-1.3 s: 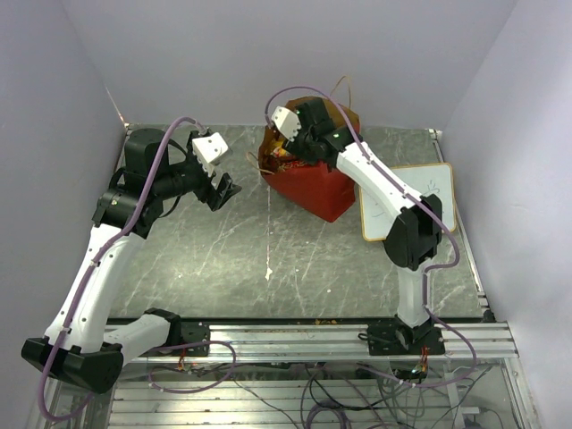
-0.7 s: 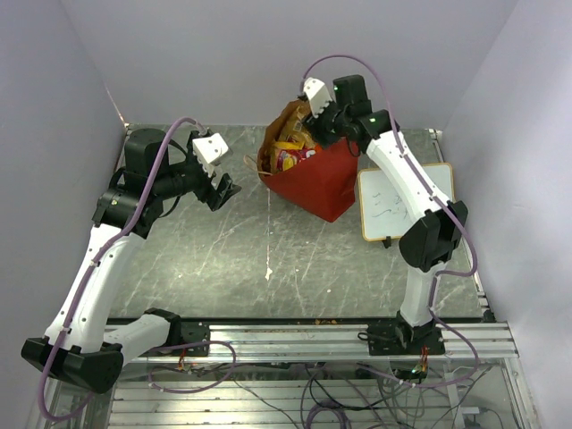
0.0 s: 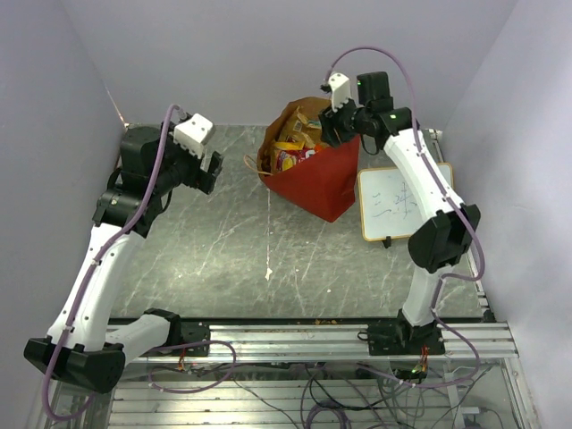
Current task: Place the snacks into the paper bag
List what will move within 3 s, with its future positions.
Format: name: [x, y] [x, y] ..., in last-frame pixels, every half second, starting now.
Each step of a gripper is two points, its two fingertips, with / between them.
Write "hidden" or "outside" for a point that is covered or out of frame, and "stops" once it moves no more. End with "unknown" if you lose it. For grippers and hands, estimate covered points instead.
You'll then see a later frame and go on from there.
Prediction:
robot's left gripper: [191, 147]/[220, 167] [151, 138]/[187, 146] [138, 140]/[174, 145] [138, 158]/[174, 160] [147, 155]/[182, 161] [144, 160]/[180, 166] [146, 162]/[181, 168]
robot's right gripper: [322, 139]/[334, 129] [360, 147]/[388, 133] [378, 155]/[412, 147] [384, 166]/[419, 160] [393, 174]/[430, 165] [402, 178]/[440, 171] [403, 179]/[441, 172]

